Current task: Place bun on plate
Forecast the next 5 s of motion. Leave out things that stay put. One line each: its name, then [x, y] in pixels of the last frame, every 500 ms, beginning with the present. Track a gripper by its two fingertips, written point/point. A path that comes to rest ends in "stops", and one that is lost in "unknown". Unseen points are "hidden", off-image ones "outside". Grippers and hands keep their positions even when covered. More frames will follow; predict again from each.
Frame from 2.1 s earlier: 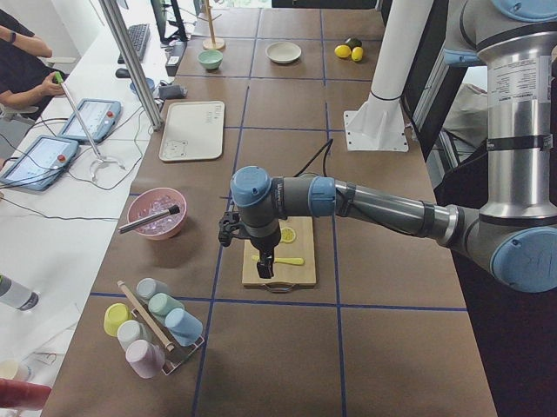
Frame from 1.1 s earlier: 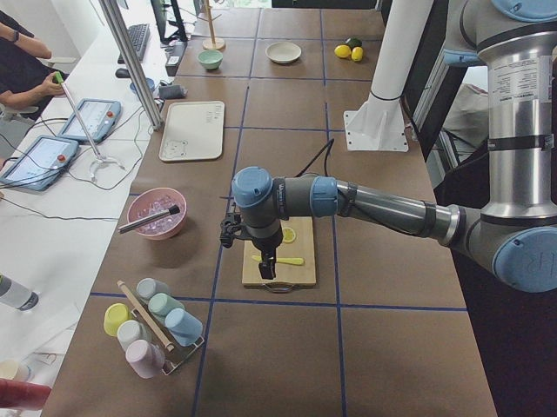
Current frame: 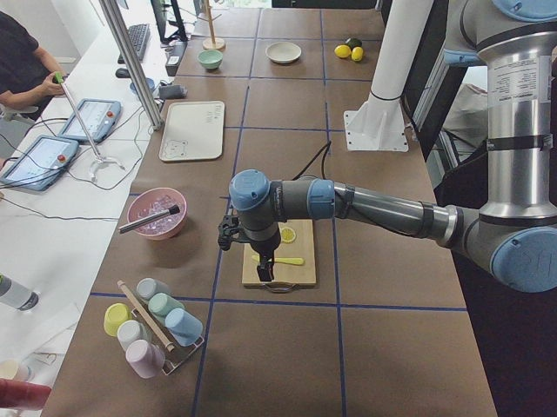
cream round plate: [284, 52] [284, 52] [284, 52] [284, 52] [284, 52] [284, 52] [284, 52] [284, 52] [280, 57] [272, 66] [268, 97]
robot's left gripper: [270, 278]/[274, 249] [270, 277]/[275, 248] [269, 274]/[274, 245] [268, 272]/[273, 243] [265, 270]/[271, 242] stops
robot's right gripper: [294, 8]/[293, 1] [291, 13]/[291, 6] [287, 25]/[289, 19] [288, 35]/[289, 29] [287, 41]/[288, 36] [284, 46]/[286, 41] [284, 48]/[285, 43] [285, 48]/[285, 47] [284, 48]/[284, 47] [272, 59]/[272, 59] [273, 100]/[274, 100]

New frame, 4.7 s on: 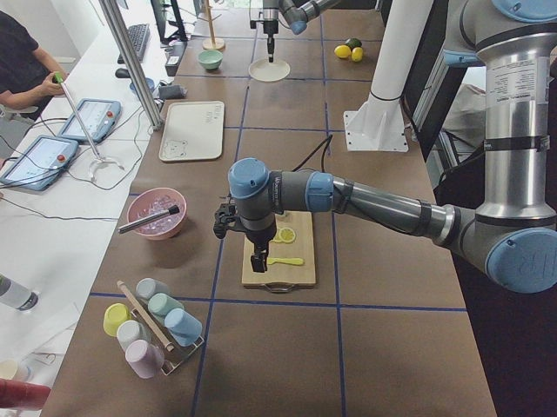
cream round plate: [269, 70] [268, 114] [269, 121] [271, 124] stops
small white bun: [279, 210] [279, 210] [279, 210] [279, 210] [279, 210] [279, 210] [279, 210] [279, 210] [279, 210] [279, 206] [277, 180]
robot's left gripper: [263, 269]/[269, 240] [262, 269]/[269, 240] [263, 269]/[269, 240] [263, 269]/[269, 240] [256, 260]/[262, 233] [262, 233]/[268, 209] [267, 218]/[272, 199] [272, 218]/[277, 200] [276, 221]/[281, 203] [278, 220]/[282, 207] [278, 210]/[281, 201]
robot's right gripper: [271, 75]/[271, 74] [273, 109]/[273, 109] [275, 116]/[275, 115] [276, 117]/[276, 116] [270, 101]/[274, 99] [258, 62]/[264, 61] [261, 47]/[264, 43] [263, 29]/[262, 23] [269, 22]/[267, 15] stops

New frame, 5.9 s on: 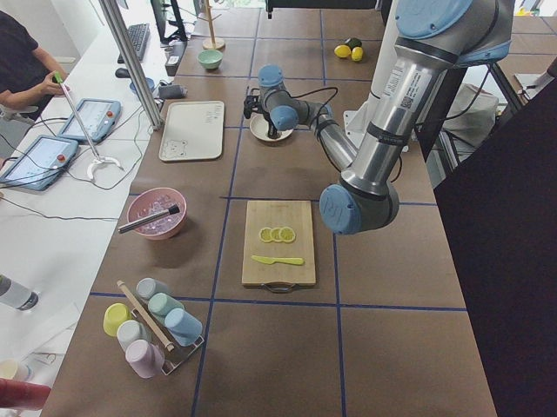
robot's left gripper: [274, 138]/[276, 130] [272, 127]/[273, 120] [269, 128]/[271, 122] [271, 129]/[272, 124] [271, 131]/[274, 121] [268, 128]/[271, 114] [266, 148]/[272, 134] [259, 196]/[270, 177] [250, 249]/[260, 224] [244, 289]/[254, 260] [249, 304]/[255, 272]
robot's right gripper: [270, 21]/[268, 14] [271, 21]/[269, 14] [271, 21]/[269, 14] [271, 21]/[269, 14] [271, 21]/[269, 14] [271, 21]/[269, 14] [274, 19]/[272, 12] [280, 15]/[277, 8] [280, 14]/[277, 7] stops

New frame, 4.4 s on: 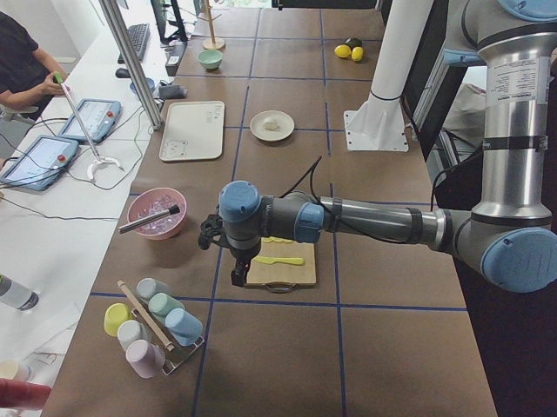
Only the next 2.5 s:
robot's left gripper: [243, 284]/[253, 255] [248, 302]/[255, 271] [252, 308]/[256, 276] [256, 309]/[260, 278] [260, 307]/[262, 276] [259, 306]/[261, 274]

